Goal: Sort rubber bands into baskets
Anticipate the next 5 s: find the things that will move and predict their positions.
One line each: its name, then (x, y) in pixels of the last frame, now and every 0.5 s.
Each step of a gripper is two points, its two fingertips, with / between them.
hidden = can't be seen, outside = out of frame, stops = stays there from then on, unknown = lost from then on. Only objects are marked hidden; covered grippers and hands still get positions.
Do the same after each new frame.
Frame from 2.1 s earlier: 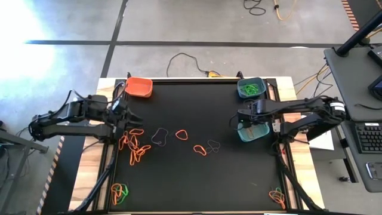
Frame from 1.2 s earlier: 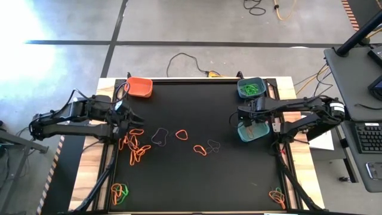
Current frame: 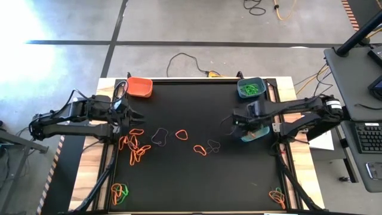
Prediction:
left gripper: (144, 122)/(145, 117) (148, 119)/(149, 114) (150, 120)/(151, 114) (152, 121)/(152, 115) (153, 121)/(153, 115) (153, 119)/(154, 113) (154, 116)/(155, 110) (155, 117)/(157, 111) (155, 119)/(157, 113) stops
right gripper: (235, 126)/(238, 131) (241, 172)/(246, 176) (254, 187)/(259, 191) (267, 192)/(271, 196) (271, 194)/(274, 196) (256, 193)/(257, 194) (232, 184)/(233, 186) (227, 153)/(228, 155) (243, 128)/(243, 131) (241, 128)/(243, 132) (239, 137)/(241, 142)

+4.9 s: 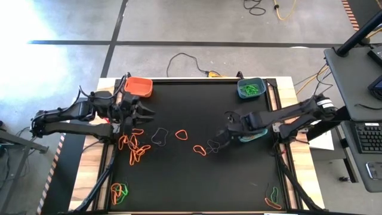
orange rubber band: (273, 204) (273, 204) (273, 204) (273, 204) (273, 204) hidden hidden hidden hidden hidden (249, 129)
left gripper: (155, 119)/(156, 113) (153, 122)/(155, 116) (153, 123)/(155, 117) (152, 124)/(155, 118) (151, 124)/(154, 118) (150, 122)/(153, 116) (149, 120)/(151, 113) (154, 119)/(156, 113) (161, 119)/(163, 113) (168, 119)/(169, 113) (160, 120)/(161, 114)
right gripper: (241, 128)/(242, 134) (234, 171)/(238, 175) (251, 196)/(255, 199) (264, 199)/(267, 202) (263, 189)/(264, 191) (254, 161)/(255, 163) (246, 134)/(247, 136) (244, 128)/(245, 131) (243, 127)/(244, 131) (243, 126)/(244, 131) (210, 143)/(212, 149)

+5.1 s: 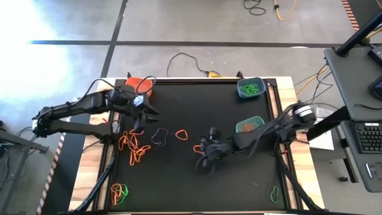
orange rubber band: (200, 150) hidden hidden hidden hidden hidden hidden (251, 131) stops
left gripper: (158, 121)/(160, 114) (156, 121)/(157, 114) (156, 121)/(157, 114) (151, 122)/(152, 115) (147, 121)/(148, 114) (151, 116)/(152, 108) (155, 111)/(156, 103) (152, 109)/(153, 101) (143, 120)/(147, 113) (141, 144)/(147, 138) (141, 148)/(148, 142)
right gripper: (204, 147)/(206, 152) (199, 146)/(201, 152) (199, 146)/(201, 151) (200, 145)/(201, 147) (234, 127)/(235, 128) (239, 126)/(239, 130) (243, 126)/(244, 131) (245, 125)/(246, 131) (231, 126)/(232, 132) (199, 131)/(200, 137) (188, 132)/(189, 138)

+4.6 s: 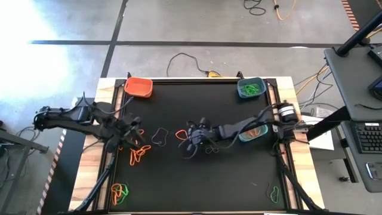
orange rubber band: (181, 135) hidden hidden hidden hidden hidden hidden hidden hidden (248, 129) (248, 129)
orange rubber band: (144, 150) (144, 150) (144, 150) (144, 150) (144, 150) (144, 150) (144, 150) hidden hidden (144, 150) (161, 149)
left gripper: (140, 149)/(147, 143) (142, 148)/(149, 142) (145, 143)/(150, 137) (147, 133)/(151, 126) (150, 124)/(152, 116) (156, 128)/(158, 121) (156, 143)/(160, 137) (149, 151)/(153, 145) (145, 153)/(149, 147) (144, 152)/(147, 148) (162, 149)/(163, 147)
right gripper: (192, 133)/(193, 139) (187, 132)/(189, 138) (185, 132)/(186, 136) (198, 130)/(198, 132) (227, 127)/(227, 129) (242, 129)/(243, 132) (241, 127)/(243, 132) (228, 129)/(231, 137) (214, 131)/(213, 139) (206, 127)/(202, 136) (208, 121)/(203, 130)

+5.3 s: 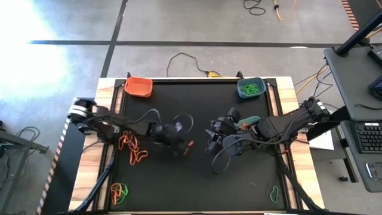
orange rubber band: (187, 147) (193, 134) (193, 133) (193, 134) (193, 134) (216, 131) (245, 127) hidden hidden (245, 130) (245, 130)
left gripper: (186, 146)/(187, 145) (193, 135)/(193, 133) (186, 134)/(187, 128) (175, 135)/(178, 130) (163, 142)/(166, 136) (154, 150)/(158, 145) (146, 159)/(152, 155) (141, 159)/(147, 155) (137, 159)/(142, 155) (140, 158)/(145, 153) (142, 157)/(145, 154)
right gripper: (209, 121)/(205, 130) (211, 133)/(208, 141) (204, 130)/(205, 137) (198, 130)/(199, 136) (197, 133)/(197, 136) (218, 131)/(218, 133) (244, 127)/(245, 129) (244, 126)/(245, 130) (244, 125)/(245, 131) (243, 117)/(244, 123) (232, 114)/(234, 120)

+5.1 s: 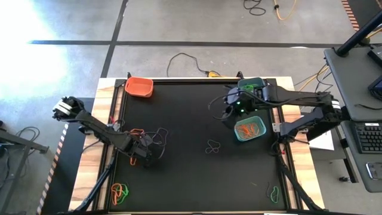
orange rubber band: hidden hidden (169, 148) (190, 134) (197, 135) (196, 138) (195, 137) (210, 132) (229, 125) hidden hidden
left gripper: (143, 156)/(144, 154) (152, 156)/(153, 154) (168, 148)/(169, 146) (188, 135)/(188, 132) (195, 134)/(196, 132) (194, 135)/(195, 133) (194, 136)/(195, 132) (181, 133)/(182, 129) (165, 130)/(167, 124) (160, 133)/(162, 128) (155, 136)/(157, 131)
right gripper: (230, 113)/(232, 119) (216, 118)/(218, 124) (208, 124)/(210, 130) (206, 130)/(207, 136) (202, 133)/(203, 139) (198, 134)/(200, 140) (196, 135)/(197, 138) (211, 131)/(212, 132) (230, 124)/(231, 126) (236, 125)/(236, 128) (241, 127)/(242, 131)

